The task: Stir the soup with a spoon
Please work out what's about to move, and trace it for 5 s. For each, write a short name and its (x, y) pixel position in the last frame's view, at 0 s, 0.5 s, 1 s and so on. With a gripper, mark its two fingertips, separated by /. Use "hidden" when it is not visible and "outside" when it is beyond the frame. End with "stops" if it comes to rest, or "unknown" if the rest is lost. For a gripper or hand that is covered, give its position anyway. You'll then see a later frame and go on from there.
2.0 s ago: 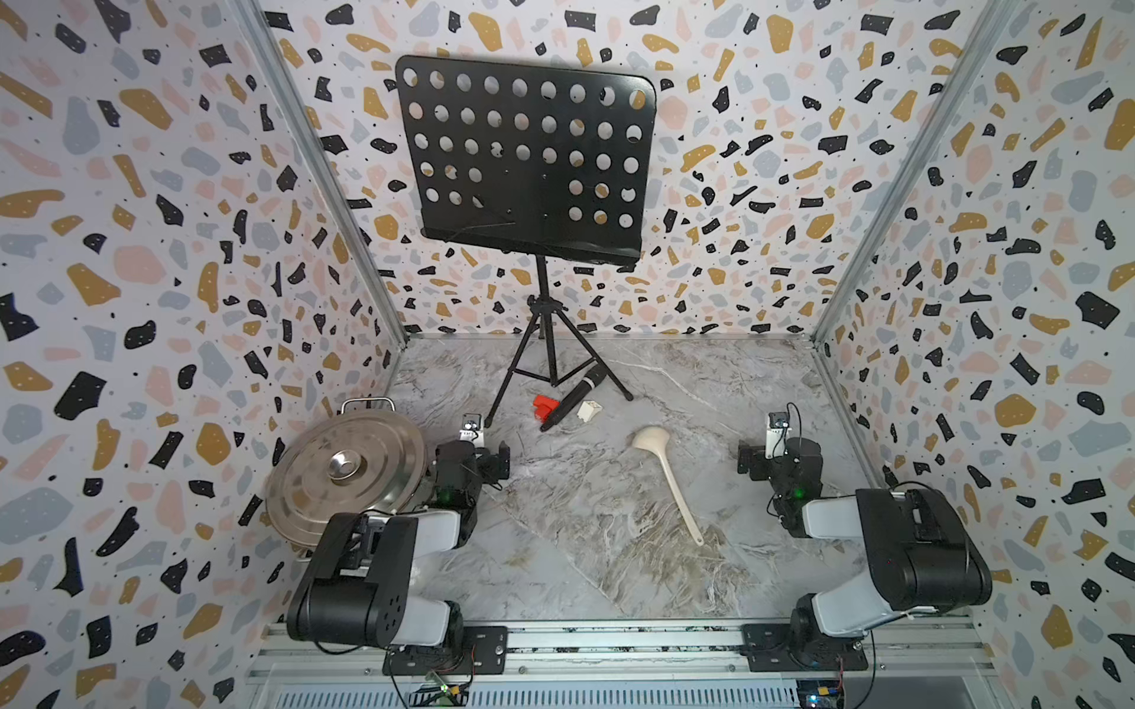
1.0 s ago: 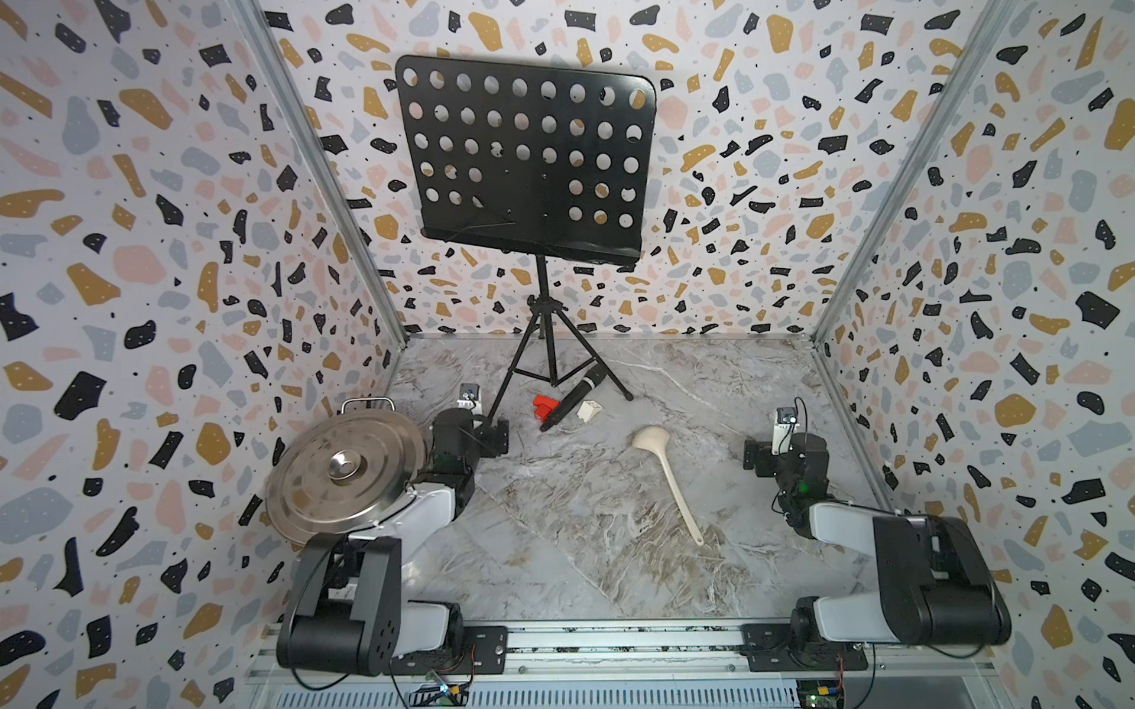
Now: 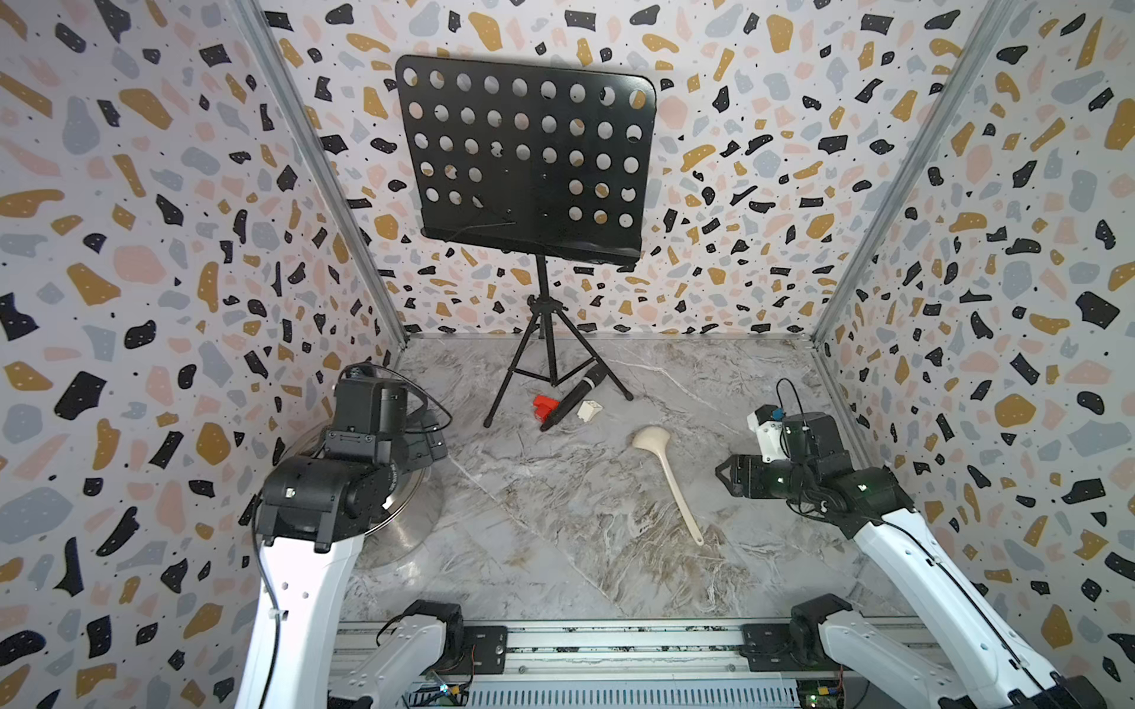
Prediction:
robot's left gripper: (365, 447)/(428, 428) (323, 462)/(391, 431) (297, 567)/(334, 517) (317, 486)/(355, 438) (374, 408)/(399, 381) (382, 398)/(398, 375) (374, 404)/(388, 385) (380, 405)/(388, 395) (388, 408)/(388, 407) (380, 407)/(392, 390) (386, 408)/(390, 396)
robot's right gripper: (716, 468)/(744, 470) (705, 494)/(730, 494) (695, 508)/(719, 504) (685, 504)/(708, 498) stops

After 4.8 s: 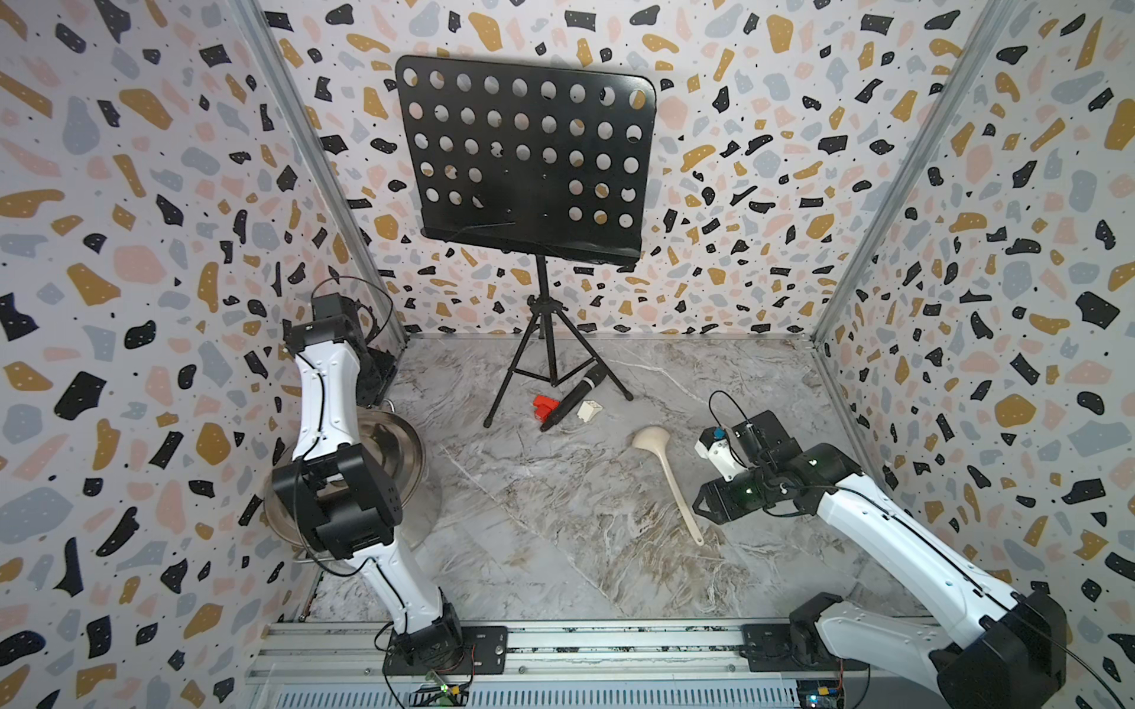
steel stock pot: (360, 486) (360, 486) (358, 485) (360, 501) (424, 506) (502, 505) (542, 486) stops
steel pot lid with knob: (344, 475) (344, 475) (342, 475) (344, 494) (411, 497) (493, 491) (539, 468) stops
robot's left gripper: (379, 400)/(387, 385) (380, 406)/(383, 394) (387, 403)/(388, 399) (405, 418)/(406, 415) (481, 441)/(483, 438) (576, 458)/(579, 456) (625, 450)/(635, 446) (591, 416)/(636, 411) (440, 428)/(505, 425) (325, 492)/(397, 468) (321, 489)/(396, 471)
robot's right gripper: (690, 506)/(709, 499) (690, 506)/(709, 499) (690, 508)/(708, 501) (690, 508)/(708, 501) (696, 505)/(716, 499) (711, 494)/(733, 492) (720, 495)/(743, 493) (723, 500)/(749, 497) (685, 486)/(721, 471) (560, 490)/(597, 453) (524, 476)/(560, 443)

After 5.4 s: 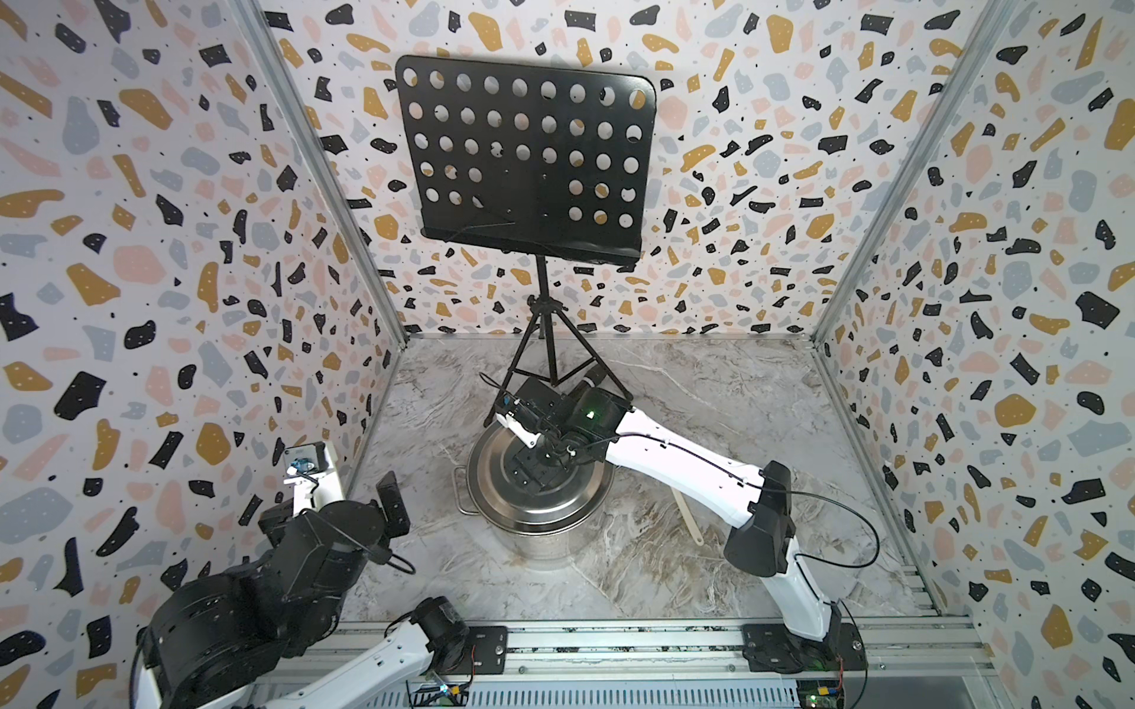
steel pot lid with knob: (541, 466) (541, 466) (539, 462) (679, 421) (800, 402) (799, 430) stops
robot's left gripper: (318, 490)/(394, 475) (318, 489)/(394, 476) (323, 486)/(399, 473) (321, 482)/(398, 470) (340, 475)/(414, 465) (395, 455)/(463, 452) (410, 450)/(476, 452) (438, 446)/(500, 454) (452, 436)/(511, 457) (452, 438)/(509, 467) (468, 449)/(512, 488)
robot's right gripper: (512, 472)/(547, 442) (518, 463)/(543, 442) (521, 458)/(543, 439) (590, 370)/(617, 359) (806, 396)/(834, 405) (783, 413)/(806, 422) (777, 408)/(804, 419) (771, 380)/(809, 392) (678, 487)/(703, 491) (662, 477)/(681, 476) (661, 475)/(663, 475)

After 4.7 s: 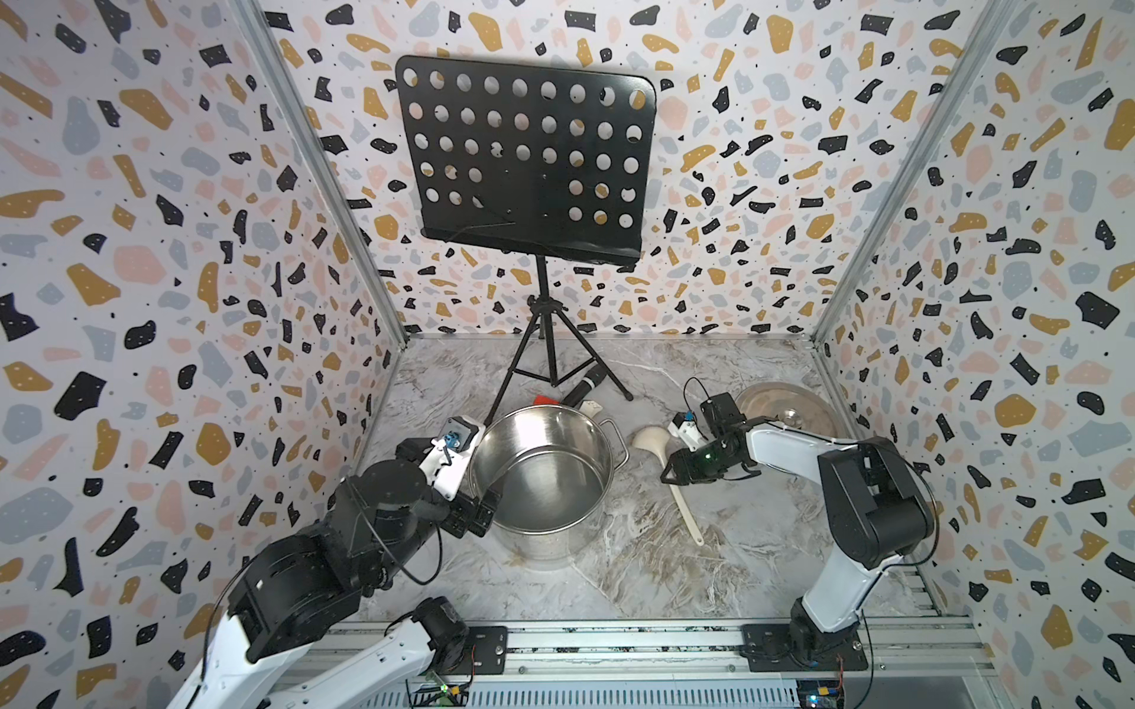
cream long-handled spoon: (669, 475) (675, 470) (692, 448) (692, 461) (693, 466) (699, 464) (701, 464) (701, 468) (689, 468) (584, 434) (534, 447)
robot's left gripper: (452, 440)/(508, 472) (485, 460)/(518, 506) (578, 485)/(578, 525) (678, 516)/(666, 548) (705, 522)/(701, 539) (712, 518)/(708, 535) (712, 477)/(708, 545) (710, 518)/(710, 522) (706, 503)/(706, 507) (625, 423)/(626, 426) (549, 433)/(551, 435)
robot's right gripper: (660, 476)/(675, 476) (661, 473)/(663, 473) (679, 444)/(681, 445) (680, 457)/(680, 459) (677, 461)/(677, 463) (684, 461)/(685, 463) (685, 462)/(686, 464) (685, 467)/(685, 470) (683, 456)/(687, 477) (695, 456)/(699, 482) (688, 466)/(695, 492)

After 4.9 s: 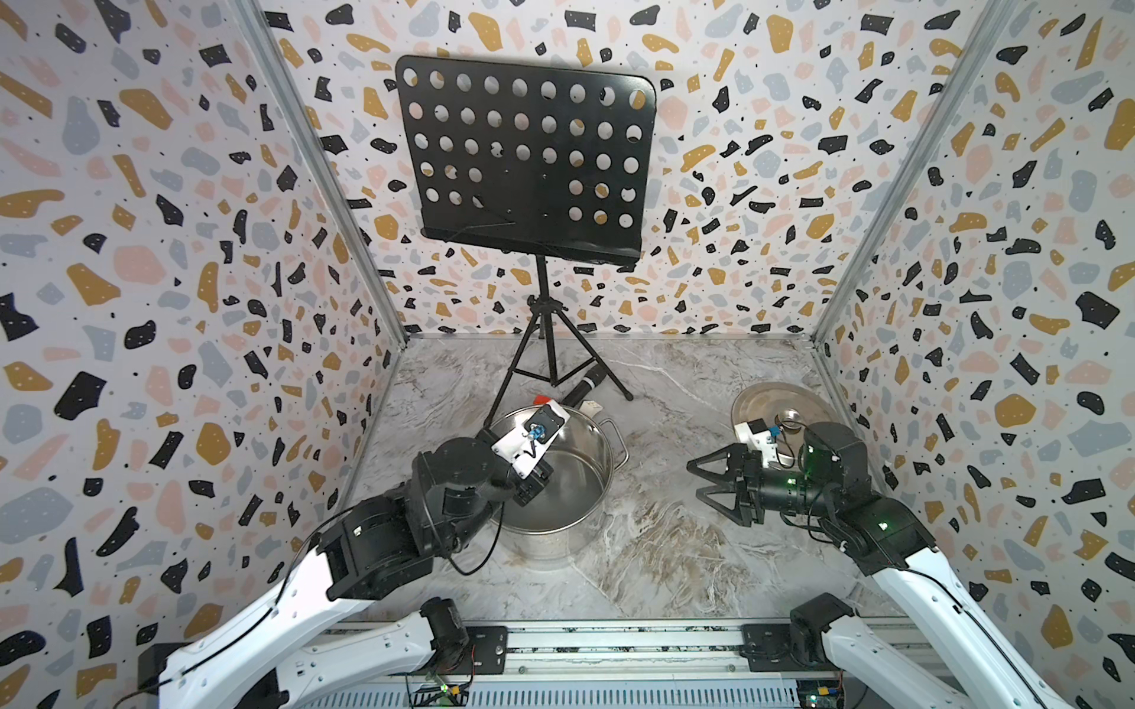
cream long-handled spoon: (532, 447) (542, 446) (553, 445) (575, 471) (564, 502) (524, 496) (540, 469) (568, 480) (546, 506) (515, 491) (547, 468)
robot's left gripper: (549, 424)/(552, 427) (539, 445)/(542, 447) (554, 404)/(556, 406) (625, 421)/(627, 424) (595, 486)/(597, 489) (531, 447)/(533, 449) (550, 398)/(552, 399) (623, 434)/(625, 436) (574, 485)/(576, 487) (518, 436)/(520, 437) (560, 404)/(562, 405)

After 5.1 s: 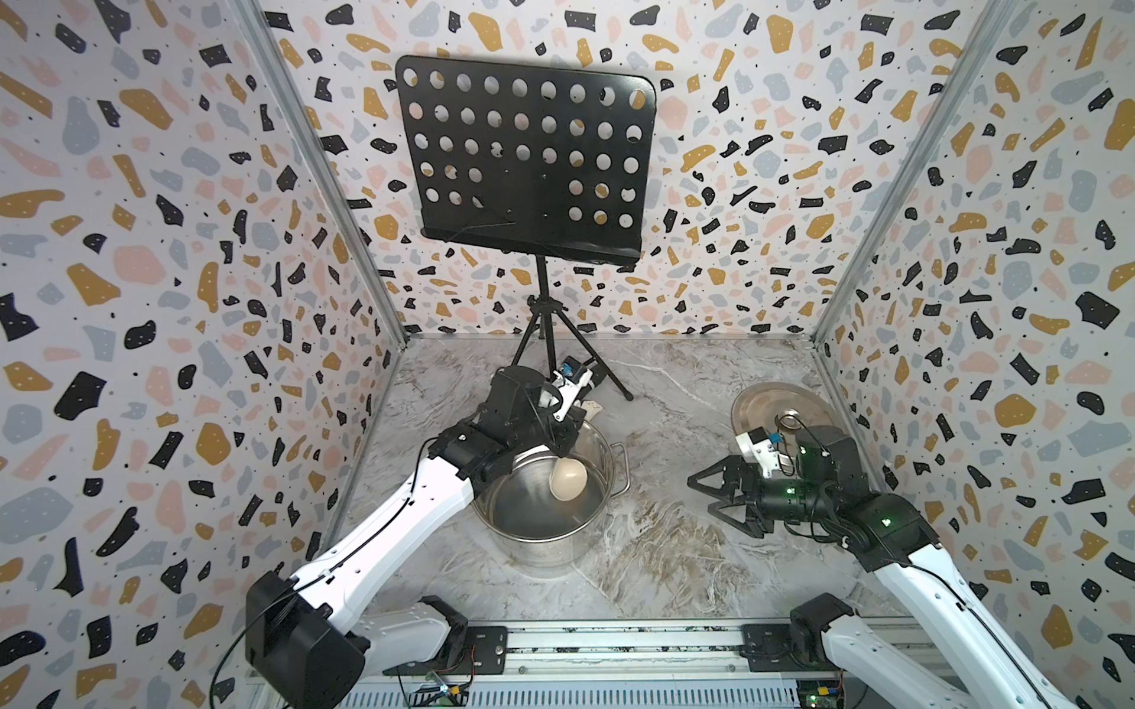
cream long-handled spoon: (567, 466) (566, 507) (518, 516) (536, 478) (583, 483) (547, 517) (510, 501) (558, 472) (577, 498) (529, 518) (505, 498)
robot's left gripper: (582, 412)/(584, 413) (585, 471)/(586, 473) (524, 467)/(527, 468) (532, 412)/(535, 414) (610, 438)/(611, 440) (574, 493)/(576, 496) (509, 447)/(512, 448) (565, 413)/(567, 415) (602, 462)/(603, 464) (546, 479)/(548, 481) (509, 443)/(512, 444)

